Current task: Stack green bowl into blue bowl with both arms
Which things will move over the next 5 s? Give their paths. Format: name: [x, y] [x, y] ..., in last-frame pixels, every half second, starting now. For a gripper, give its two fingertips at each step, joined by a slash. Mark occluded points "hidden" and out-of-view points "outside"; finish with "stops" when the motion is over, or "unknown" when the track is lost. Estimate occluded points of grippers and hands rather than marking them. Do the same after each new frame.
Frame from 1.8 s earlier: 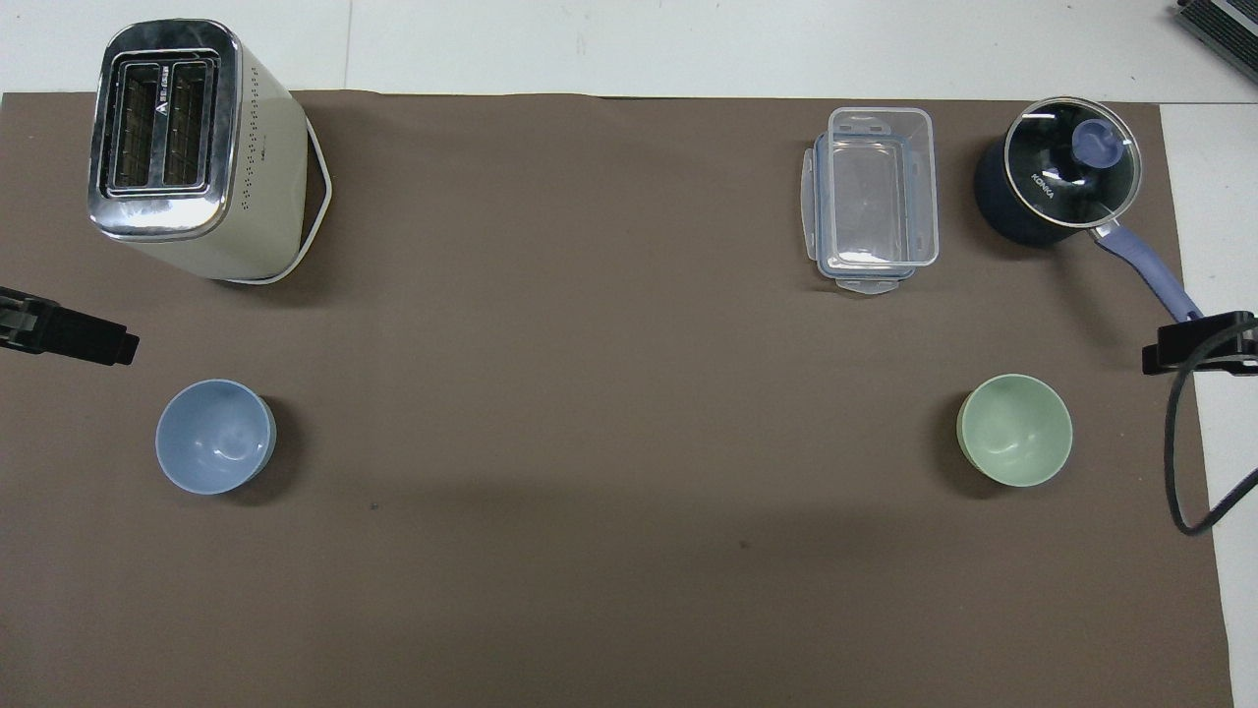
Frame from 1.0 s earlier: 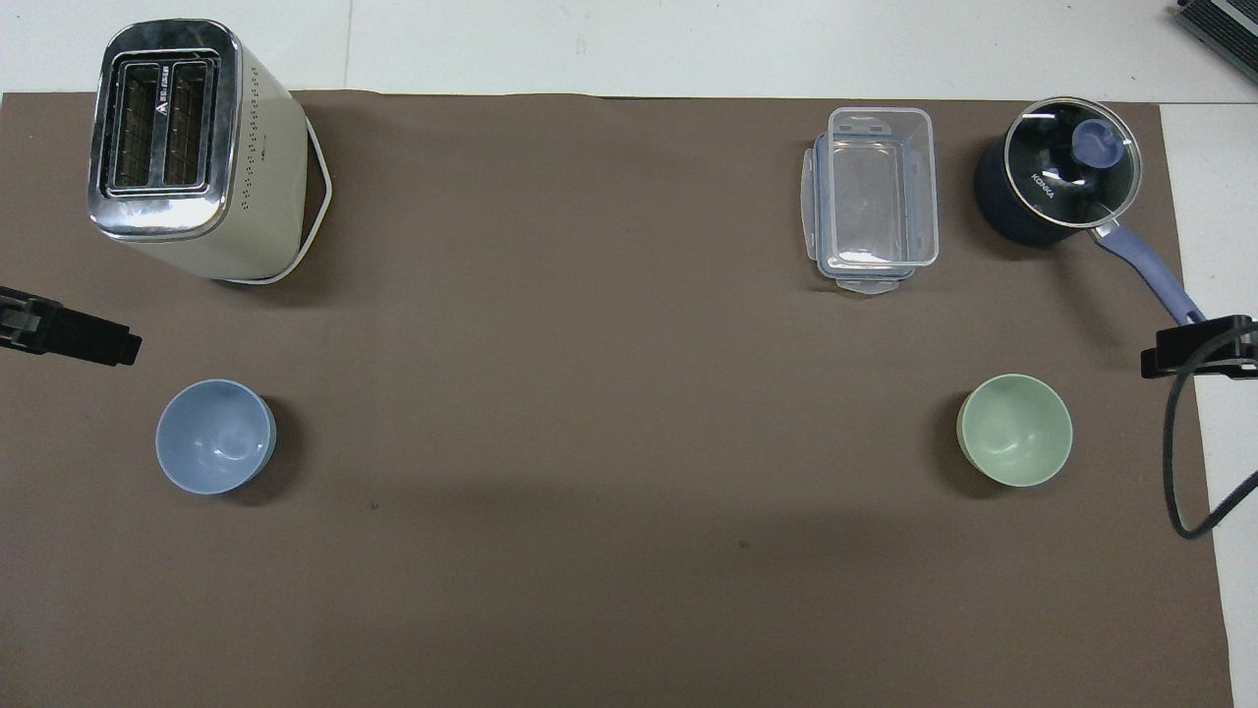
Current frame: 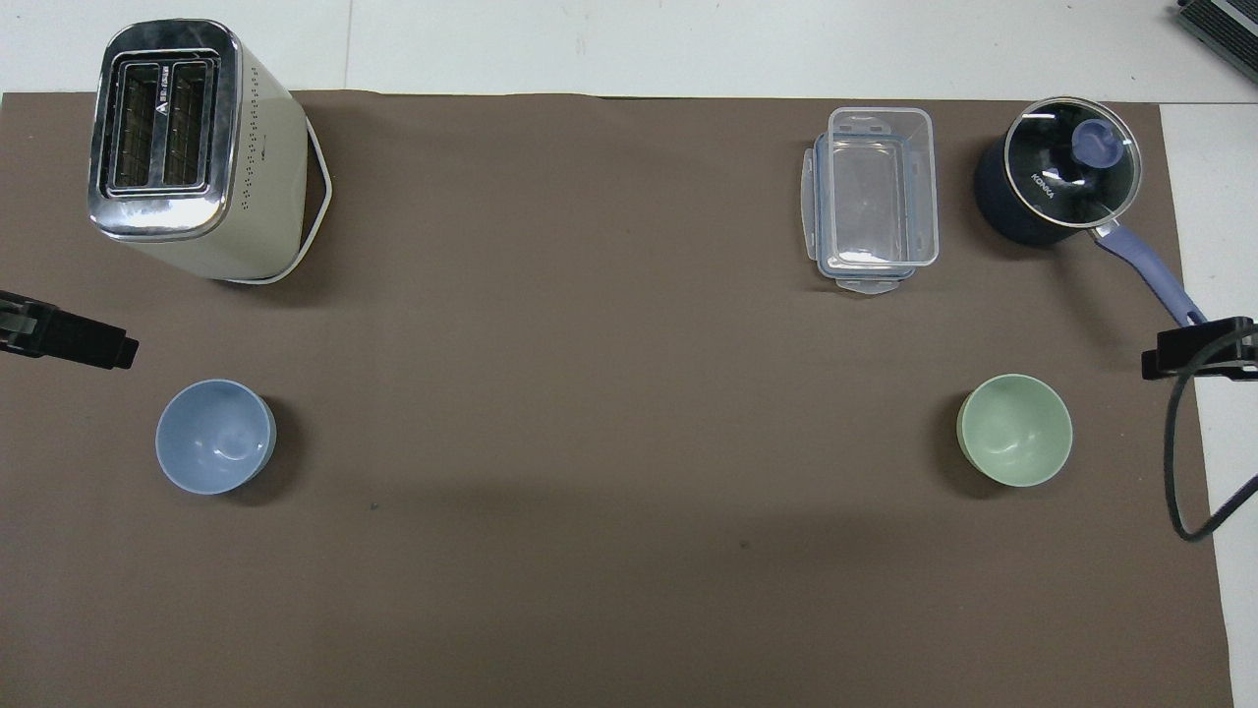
robot's left gripper: [121, 351]/[9, 326] [121, 351]/[9, 326] [121, 351]/[9, 326] [121, 351]/[9, 326] [121, 351]/[9, 326] [121, 351]/[9, 326] [121, 352]/[9, 326] [121, 357]/[10, 332] [84, 384]/outside [81, 389]/outside [123, 397]/[52, 378]

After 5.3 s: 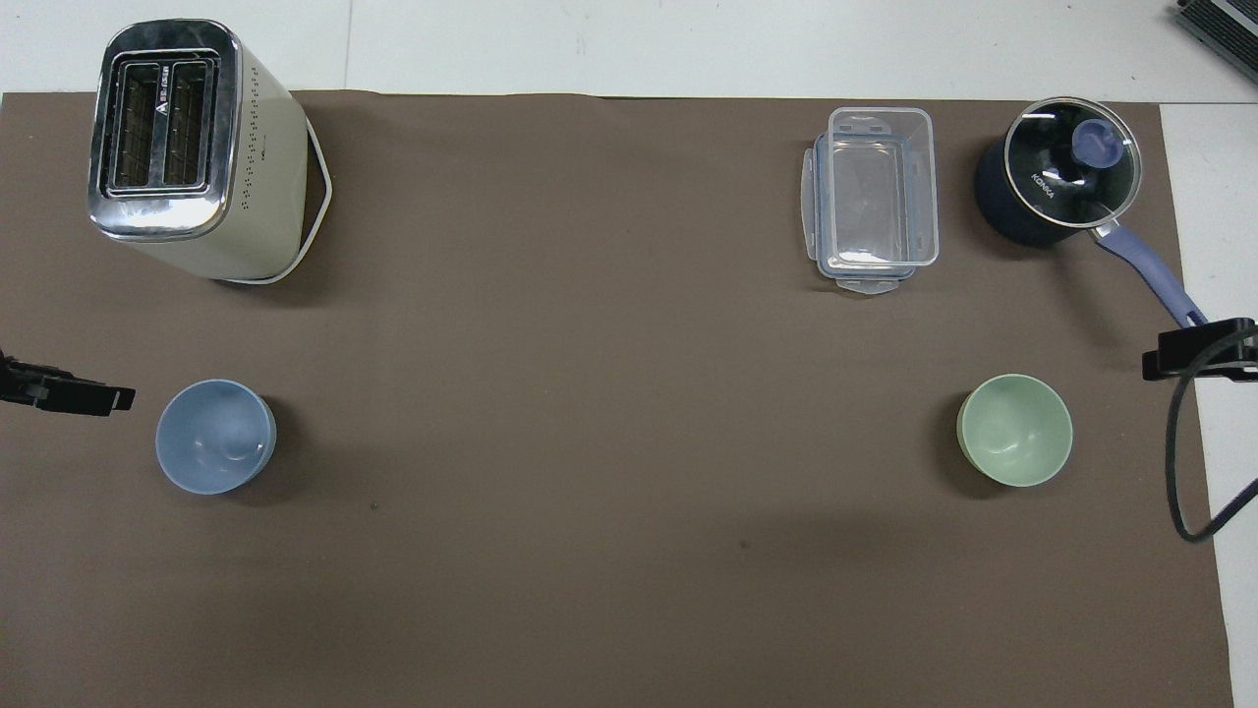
blue bowl: [214, 437] [214, 437] [217, 437] [218, 438] [273, 436] [359, 431] [452, 437] [554, 458] [576, 470] stops
robot's left gripper: [147, 405]/[84, 386] [184, 430]/[138, 418] [173, 432]/[166, 430] [171, 426]/[169, 425] [213, 421]/[210, 420] [336, 425]/[333, 424] [440, 437]/[436, 437] [516, 458]/[513, 458] [534, 466]/[513, 467] [539, 449]/[469, 450] [448, 395]/[367, 389]
robot's right gripper: [1256, 379]/[1144, 367] [1256, 379]/[1144, 367] [1256, 379]/[1145, 367] outside/[1146, 367] outside/[1146, 367] outside/[1147, 367] outside/[1147, 367] outside/[1146, 367] outside/[1152, 366] [1246, 351]/[1139, 347] [1183, 331]/[1103, 348]

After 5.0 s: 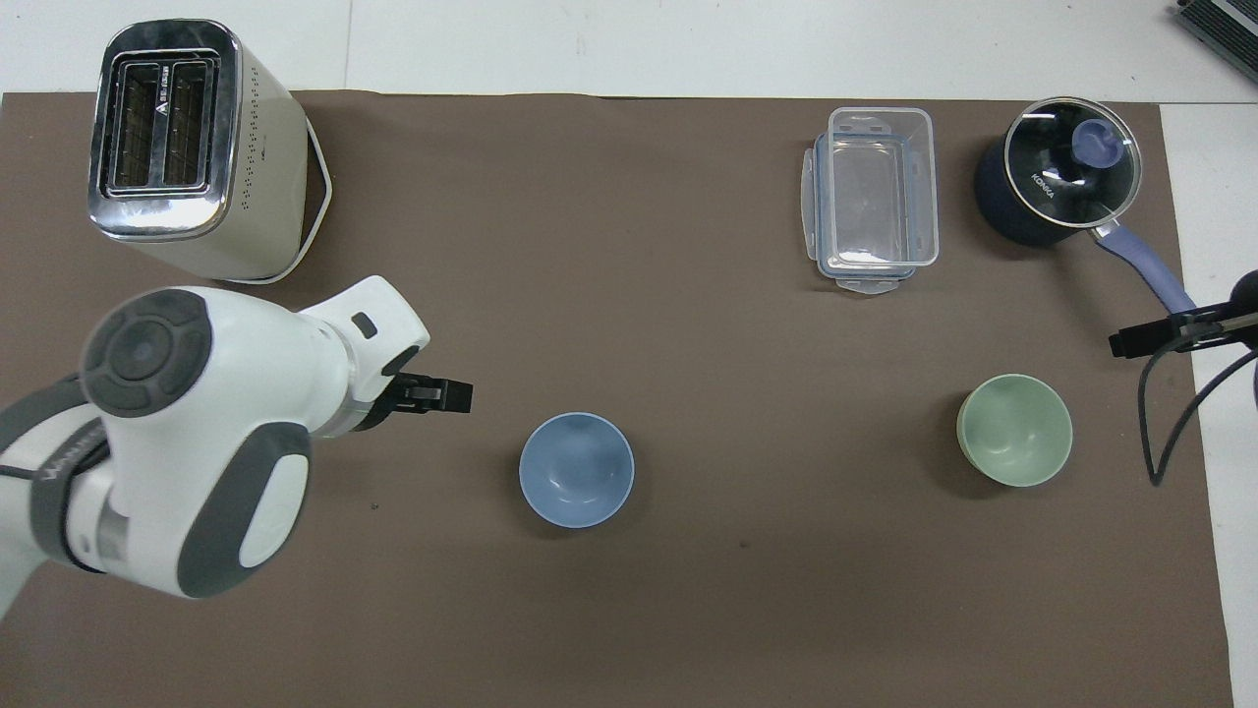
green bowl: [1014, 431] [1014, 431] [1014, 431] [1014, 431] [1017, 418] [1027, 367] [940, 356] [731, 383] [603, 429] [572, 445] [574, 456]
robot's left gripper: [454, 397]/[374, 391] [295, 320]/[200, 309] [162, 296]/[53, 281] [172, 328]/[65, 312] [136, 347]/[20, 330] [134, 345]/[19, 329] [128, 343]/[13, 326] stops
robot's right gripper: [1189, 330]/[1107, 347] [1106, 362]/[1040, 381] [1079, 382]/[1016, 399] [1054, 396]/[1020, 405] [1043, 390]/[1041, 390] [1074, 344]/[1071, 345] [968, 325]/[965, 326] [770, 367]/[766, 368] [638, 427]/[634, 427] [630, 440]/[627, 441] [630, 453]/[626, 454]

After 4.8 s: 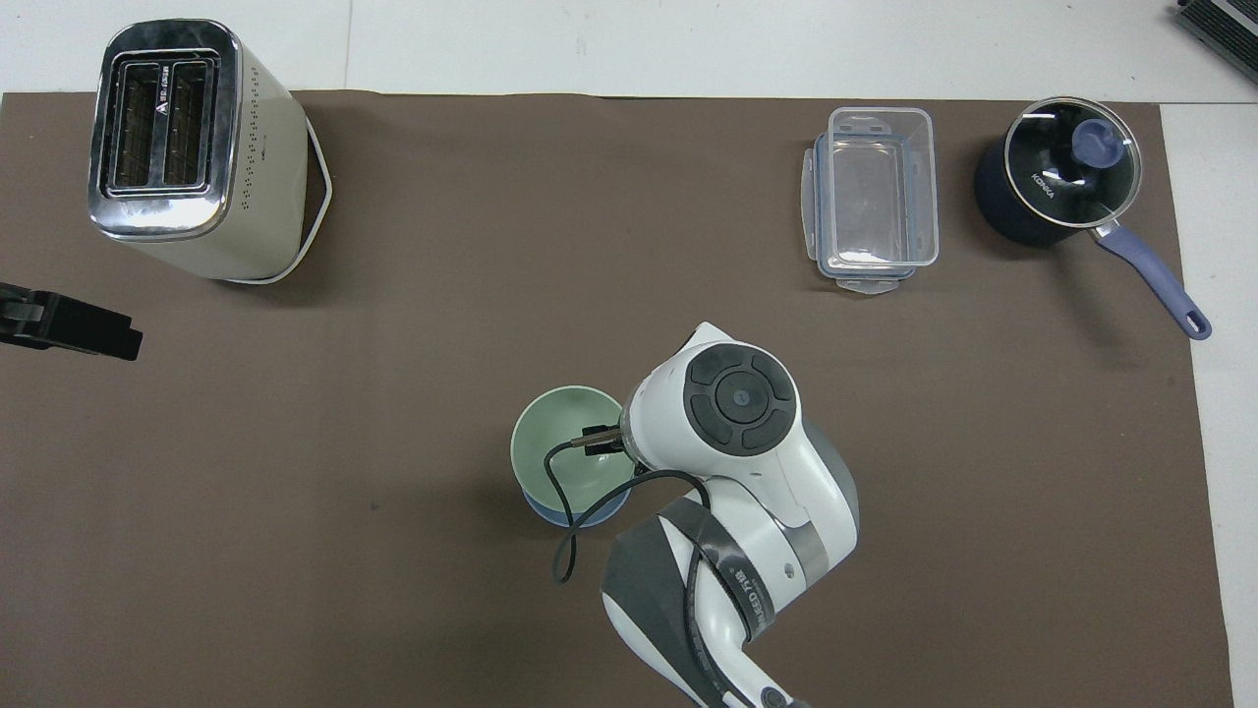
robot's left gripper: [125, 343]/[9, 326] [125, 330]/[9, 312] [141, 313]/[30, 292] [167, 320]/[62, 299] [176, 326]/[72, 305] [175, 326]/[71, 305] [170, 326]/[65, 305] [170, 326]/[65, 305] [170, 326]/[64, 305] [167, 329]/[61, 311] [162, 335]/[54, 319]
robot's right gripper: [627, 450]/[624, 450] [629, 453]/[626, 454] [624, 455]/[621, 456] [624, 456]/[621, 456] [626, 454]/[622, 455] [628, 457]/[625, 457] [641, 455]/[613, 461] [684, 412]/[609, 422] [806, 343]/[721, 345] [906, 335]/[806, 328] [1053, 336]/[942, 313]

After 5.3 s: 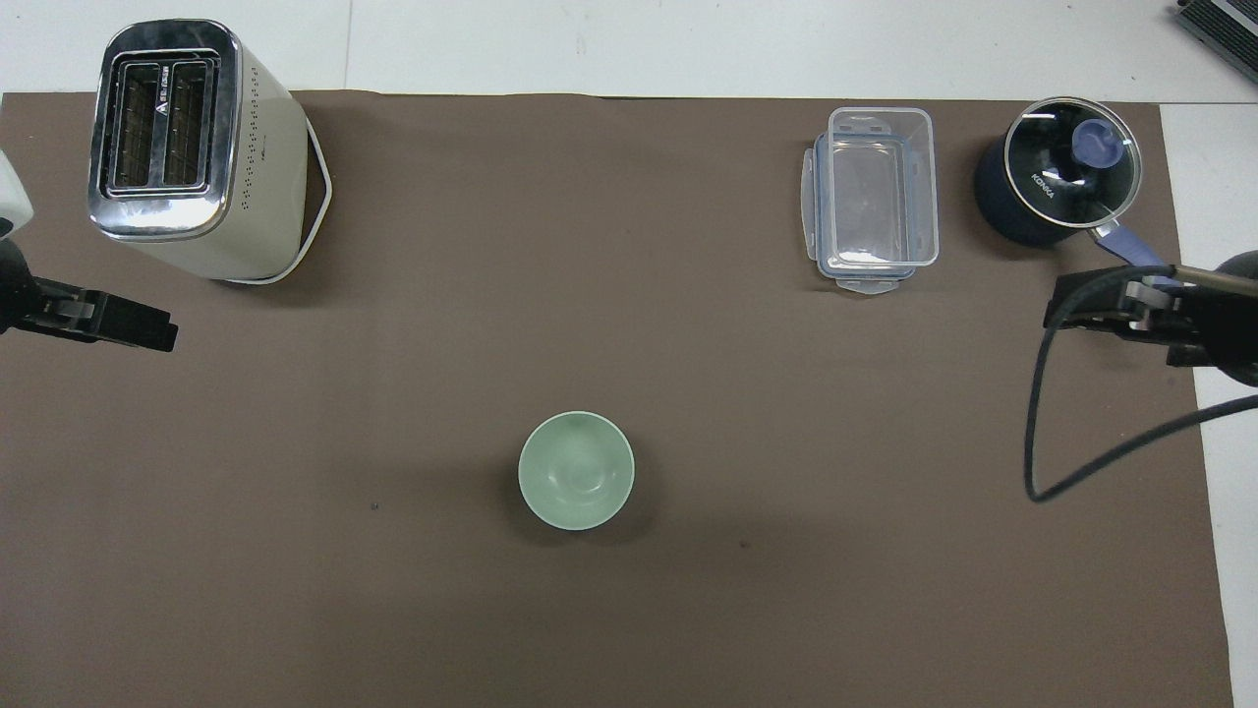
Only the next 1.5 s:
robot's right gripper: [1197, 355]/[1080, 323] [1246, 365]/[1130, 351] [1239, 376]/[1124, 363] [1236, 382]/[1120, 369]

